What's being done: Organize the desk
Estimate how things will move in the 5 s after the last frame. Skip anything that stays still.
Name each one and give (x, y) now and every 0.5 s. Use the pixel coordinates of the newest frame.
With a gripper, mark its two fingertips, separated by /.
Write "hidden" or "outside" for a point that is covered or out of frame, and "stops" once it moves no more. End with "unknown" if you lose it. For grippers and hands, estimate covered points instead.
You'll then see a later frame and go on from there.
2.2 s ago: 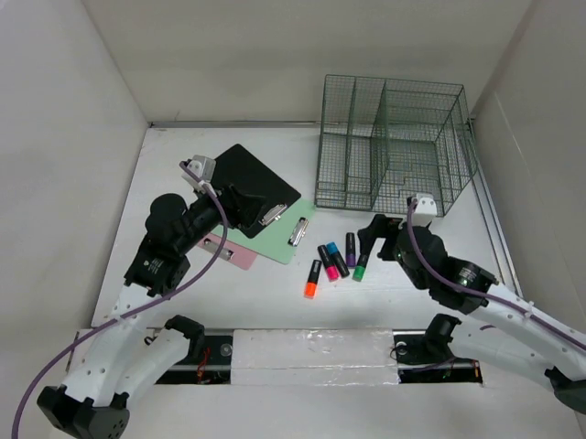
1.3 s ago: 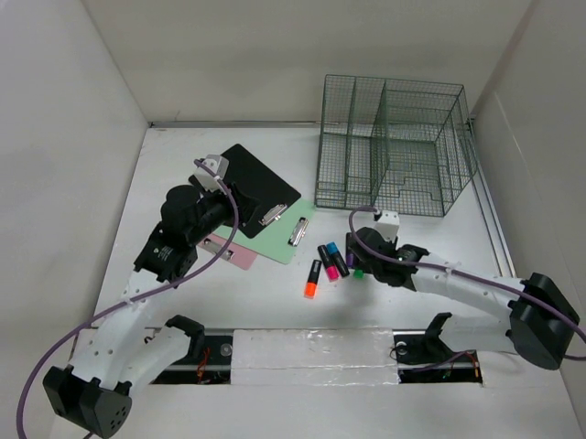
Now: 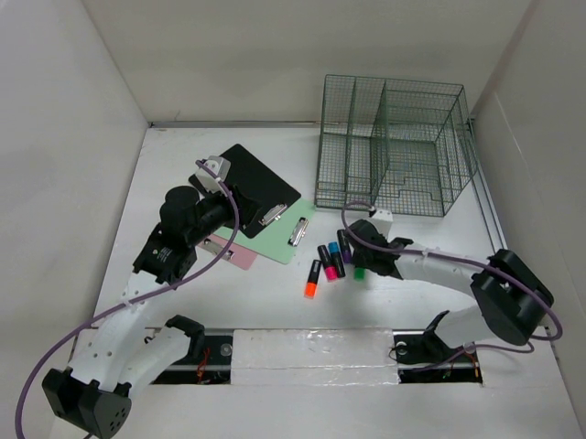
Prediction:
green highlighter: (360, 262) (356, 176) hidden hidden (361, 165) (361, 165) (361, 165) (361, 165) (361, 165) (361, 165) hidden
purple highlighter: (345, 247) (345, 247) (345, 247) (345, 247) (345, 247) (345, 247) hidden hidden hidden (368, 146) hidden
robot's right gripper: (358, 255)/(365, 257) (355, 162)/(364, 163) (364, 127)/(372, 127) (362, 115)/(378, 116) (363, 132)/(363, 132) (344, 239)/(356, 237) (341, 248)/(351, 246) (343, 218)/(351, 217) (366, 120)/(374, 120) (361, 113)/(381, 112) (339, 201)/(341, 201)

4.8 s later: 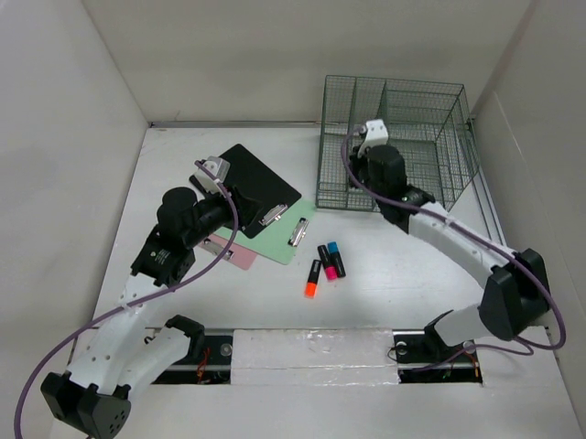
blue highlighter: (337, 260) (337, 260) (338, 241) (340, 209) hidden hidden (359, 162) (359, 162) (359, 162) hidden (359, 162)
robot's right gripper: (351, 164)/(351, 164) (328, 246)/(339, 241) (330, 254)/(340, 251) (336, 235)/(345, 233) (360, 124)/(370, 124) (358, 105)/(381, 102) (340, 178)/(340, 178) (321, 262)/(335, 252) (323, 265)/(330, 261) (332, 187)/(341, 184) (366, 117)/(376, 116)

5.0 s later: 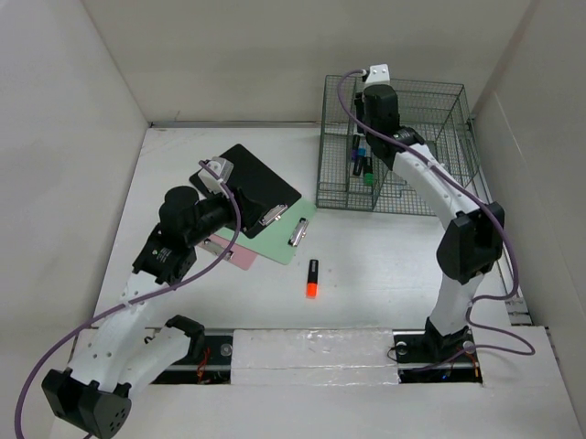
orange highlighter: (312, 278) (312, 278) (313, 278) (314, 276) (322, 228) (331, 193) (331, 195) hidden hidden hidden hidden
robot's right gripper: (366, 115)/(376, 114) (357, 147)/(357, 147) (313, 259)/(330, 249) (307, 270)/(318, 264) (315, 254)/(316, 254) (351, 131)/(351, 131) (345, 152)/(345, 152) (317, 190)/(329, 184) (318, 194)/(327, 189) stops

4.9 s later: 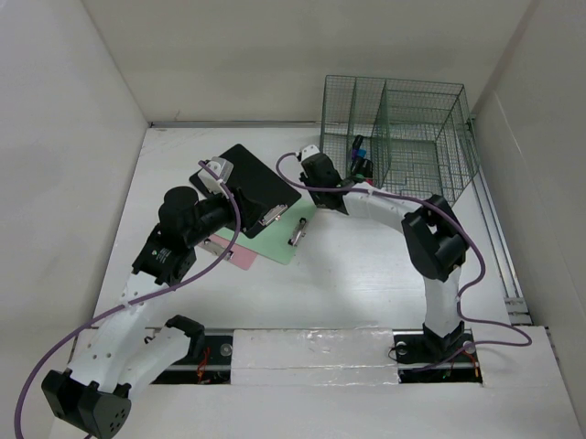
robot's left gripper: (258, 202)/(266, 205) (258, 202)/(266, 205) (260, 203)/(267, 206) (269, 207)/(275, 209) (324, 216)/(326, 216) (336, 202)/(338, 202) (338, 185)/(339, 184) (337, 188)/(338, 187) (342, 189)/(343, 189) (342, 193)/(343, 193) (341, 194)/(343, 194)
robot's right gripper: (319, 192)/(324, 189) (331, 184)/(332, 183) (342, 178)/(342, 178) (347, 175)/(347, 175) (349, 176)/(349, 176) (350, 176)/(350, 176) (349, 177)/(350, 177) (346, 182)/(352, 181) (339, 192)/(346, 190) (339, 200)/(349, 198) (337, 203)/(350, 201)

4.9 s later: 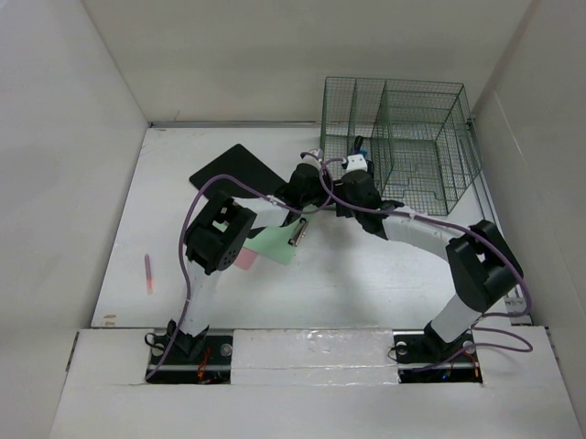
robot's left gripper: (341, 194)/(343, 194) (343, 195)/(344, 195) (342, 195)/(344, 195) (342, 194)/(343, 194) (340, 193)/(342, 192) (313, 166)/(322, 163) (296, 172)/(306, 169) (265, 201)/(275, 197) (257, 211)/(273, 209) (264, 208)/(280, 210) (268, 209)/(283, 211)
robot's right gripper: (338, 203)/(350, 201) (339, 200)/(348, 200) (340, 191)/(349, 193) (341, 193)/(349, 195) (344, 195)/(349, 196) (356, 171)/(361, 172) (375, 126)/(385, 129) (358, 134)/(366, 134) (319, 196)/(326, 195) (323, 208)/(339, 203) (322, 207)/(338, 203)

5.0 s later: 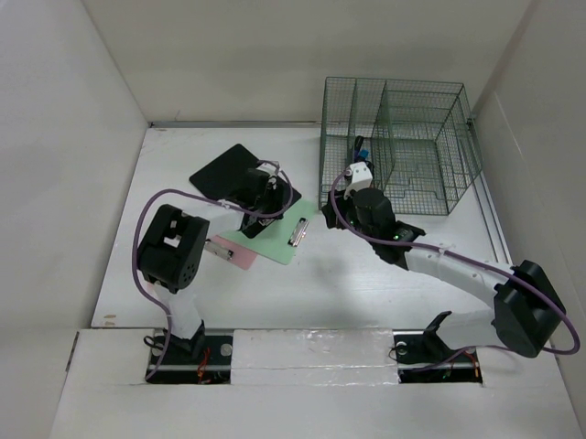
black clipboard: (244, 189) (243, 195) (241, 200) (240, 206) (244, 222) (244, 227) (246, 232) (246, 237) (248, 234) (286, 200) (396, 140)
green clipboard: (256, 217) (257, 218) (258, 218) (258, 220) (257, 227) (256, 229) (256, 229) (256, 230) (258, 230) stops
pink clipboard: (239, 215) (240, 216) (241, 216) (240, 218) (238, 224) stops
robot's left gripper: (269, 209)/(283, 211) (274, 211)/(288, 213) (278, 214)/(287, 215) (281, 214)/(288, 215) (284, 229)/(286, 229) (282, 225)/(284, 225) (284, 229)/(286, 229) (286, 230)/(288, 230) (284, 230)/(291, 230) (245, 188)/(267, 191) (265, 202)/(288, 208)
robot's right gripper: (322, 207)/(338, 203) (328, 204)/(343, 200) (335, 199)/(351, 195) (340, 198)/(357, 195) (340, 199)/(356, 196) (332, 210)/(352, 205) (300, 227)/(322, 223) (287, 224)/(300, 224) (285, 221)/(286, 221) (292, 167)/(293, 166) (437, 111)/(439, 112)

